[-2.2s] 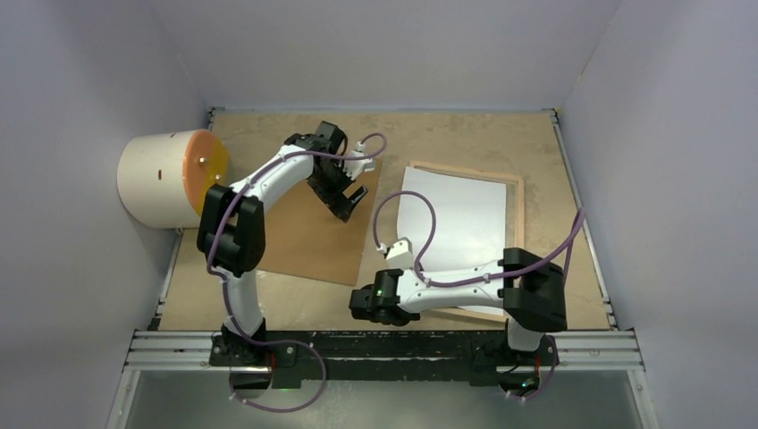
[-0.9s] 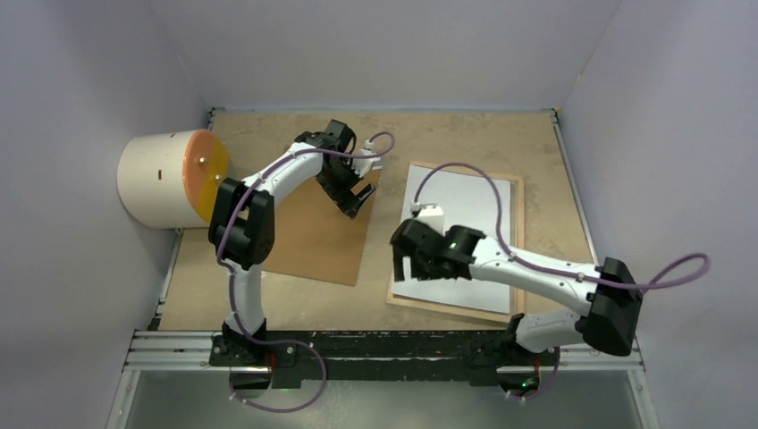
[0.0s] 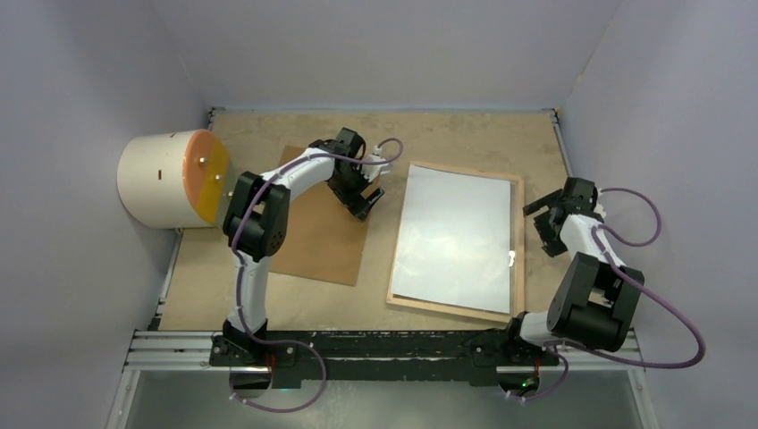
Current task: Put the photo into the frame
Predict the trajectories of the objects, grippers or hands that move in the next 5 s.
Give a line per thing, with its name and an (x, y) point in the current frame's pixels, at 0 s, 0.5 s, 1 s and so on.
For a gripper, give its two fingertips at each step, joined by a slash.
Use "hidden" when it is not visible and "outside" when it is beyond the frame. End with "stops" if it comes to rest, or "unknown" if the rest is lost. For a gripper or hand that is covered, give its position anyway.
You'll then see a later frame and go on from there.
white photo sheet: (456, 237) (443, 234) (419, 227) stops
wooden picture frame: (461, 238) (448, 235) (424, 228) (417, 226) stops
robot's left gripper: (347, 200)/(365, 220) (349, 195)/(367, 216) (334, 190)/(354, 209) (332, 180)/(352, 203) (337, 184)/(356, 207) (338, 189)/(357, 212) (342, 187)/(360, 213) (350, 184)/(365, 212) (361, 179)/(373, 209) (365, 180)/(379, 209) (299, 164)/(323, 184)
robot's right gripper: (527, 216)/(544, 245) (501, 210)/(512, 238) (467, 204)/(480, 231) (474, 211)/(491, 236) (474, 215)/(491, 240) (472, 216)/(490, 240) (469, 212)/(486, 236) (469, 208)/(485, 231) (468, 205)/(484, 228) (471, 212)/(487, 233) (402, 170)/(421, 176)

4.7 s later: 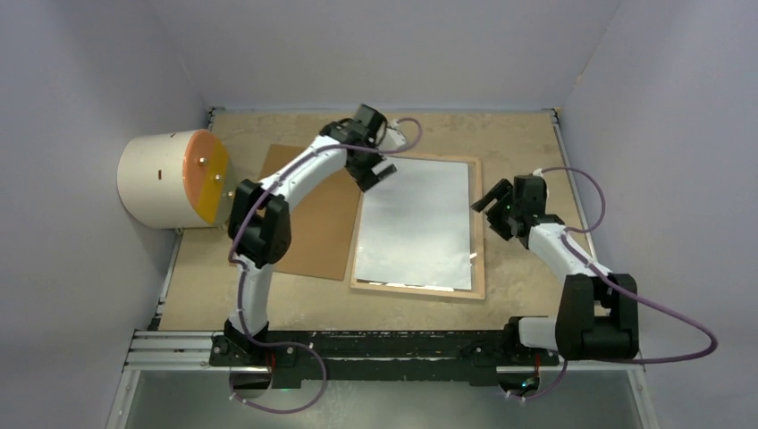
robot's left gripper: (349, 160)/(368, 187) (299, 178)/(323, 197) (290, 181)/(314, 197) stops
robot's right gripper: (473, 206)/(490, 224) (369, 172)/(382, 174) (356, 187)/(359, 187) (359, 191)/(359, 191) (363, 195)/(364, 195) (369, 195)/(369, 195) (371, 194)/(371, 194) (377, 196)/(377, 196) (369, 191)/(369, 191) (369, 199)/(369, 199) (374, 200)/(374, 200)

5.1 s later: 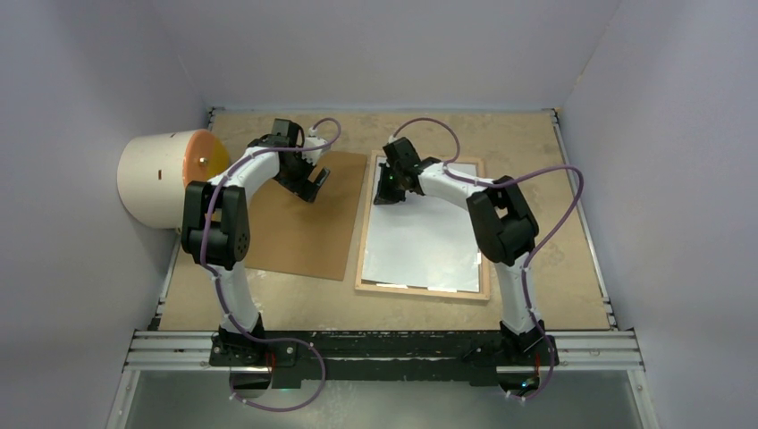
white photo sheet: (424, 224) (425, 224) (425, 224) (428, 224) (431, 223) (436, 223) stops
wooden picture frame: (425, 223) (425, 223) (425, 223) (429, 223) (432, 223) (437, 223) stops
robot's left gripper: (290, 185)/(313, 200) (290, 185)/(313, 200) (274, 179)/(300, 195) (230, 146)/(256, 166) (224, 142)/(245, 165) (245, 151)/(269, 170) (251, 164)/(275, 182) (253, 169)/(274, 185) (258, 170)/(278, 186) (273, 172)/(291, 186) (290, 173)/(307, 186)
robot's right gripper: (376, 202)/(376, 202) (371, 194)/(371, 195) (334, 202)/(353, 205) (343, 211)/(362, 215) (349, 207)/(369, 214) (351, 203)/(370, 213) (353, 201)/(371, 214) (350, 201)/(364, 215) (341, 181)/(347, 196) (341, 183)/(342, 196) (342, 179)/(340, 191)

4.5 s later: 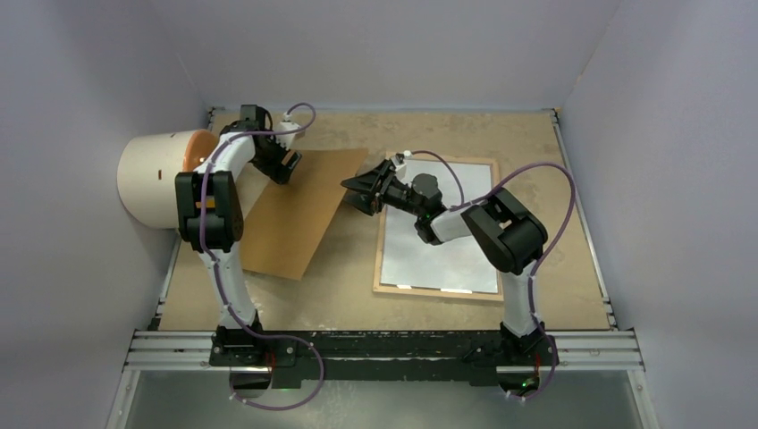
brown backing board: (298, 210) (314, 217) (329, 224) (345, 232) (355, 235) (366, 179) (355, 161) (343, 144) (352, 149) (353, 176) (346, 176)
robot's left gripper: (273, 172)/(292, 186) (293, 174)/(310, 187) (327, 197)/(342, 207) (326, 198)/(343, 206) (310, 156)/(329, 177) (300, 176)/(301, 222) (299, 183)/(300, 216) (295, 162)/(296, 165) (298, 148)/(298, 151) (299, 174)/(299, 177) (298, 173)/(298, 176)
robot's right gripper: (341, 183)/(342, 196) (342, 178)/(340, 190) (359, 165)/(365, 175) (379, 196)/(387, 203) (392, 204)/(392, 204) (401, 162)/(401, 162) (396, 147)/(396, 147) (391, 143)/(396, 170) (406, 167)/(428, 142) (386, 204)/(390, 164) (374, 188)/(376, 175)

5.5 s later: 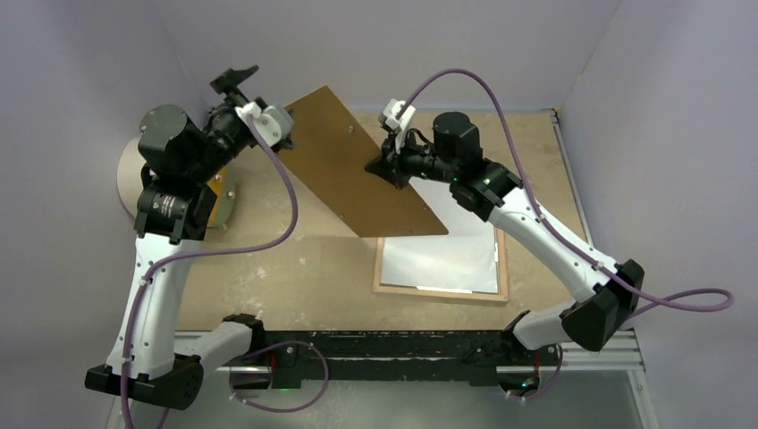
white photo sheet: (441, 223) (441, 223) (441, 223) (441, 223) (441, 223) (441, 223) (441, 223) (436, 223) (423, 224) (406, 223) (404, 223)
wooden picture frame: (442, 224) (442, 224) (442, 224) (442, 224) (442, 224) (442, 224) (442, 224) (437, 224) (424, 225) (407, 224) (405, 224)
brown backing board: (356, 169) (412, 154) (459, 180) (452, 200) (447, 206) (442, 209) (440, 210) (434, 212) (420, 215) (406, 219) (405, 220)
robot's left gripper: (258, 66)/(292, 108) (258, 74)/(294, 107) (310, 145)/(332, 169) (318, 159)/(338, 183) (317, 158)/(337, 183) (316, 161)/(336, 185) (316, 160)/(336, 185) (316, 160)/(336, 185) (314, 164)/(334, 189) (309, 166)/(330, 191) (304, 179)/(325, 203)
robot's right gripper: (367, 164)/(367, 164) (434, 132)/(434, 132) (487, 156)/(487, 156) (477, 176)/(477, 176) (473, 180)/(473, 180) (468, 185)/(468, 185) (466, 188)/(466, 188) (464, 188)/(464, 188) (448, 192)/(448, 192) (421, 192)/(439, 209) (420, 199)/(448, 211)

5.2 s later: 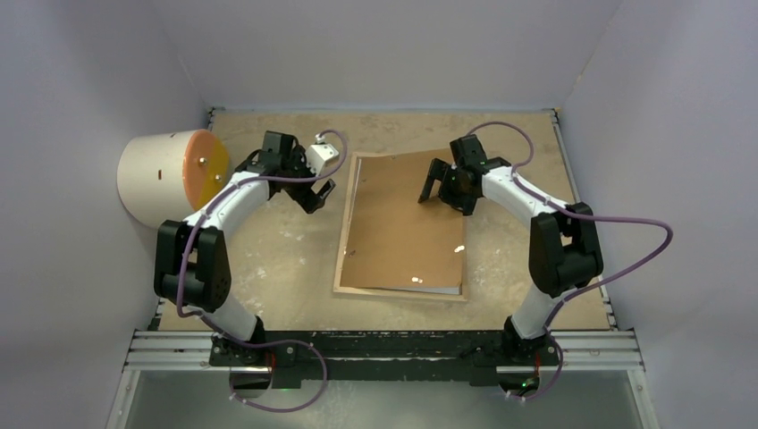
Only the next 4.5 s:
robot's left gripper: (302, 180)/(323, 204) (302, 182)/(322, 206) (302, 190)/(322, 214) (302, 188)/(322, 212) (303, 188)/(323, 212) (303, 191)/(323, 215) (303, 190)/(323, 213) (311, 199)/(329, 221) (318, 204)/(333, 225) (330, 213)/(342, 228)
robot's right gripper: (422, 200)/(450, 212) (420, 194)/(449, 204) (416, 190)/(445, 201) (418, 192)/(451, 199) (422, 194)/(455, 201) (426, 206)/(458, 210) (424, 210)/(457, 210) (429, 229)/(461, 237) (436, 246)/(461, 257) (442, 249)/(464, 262)

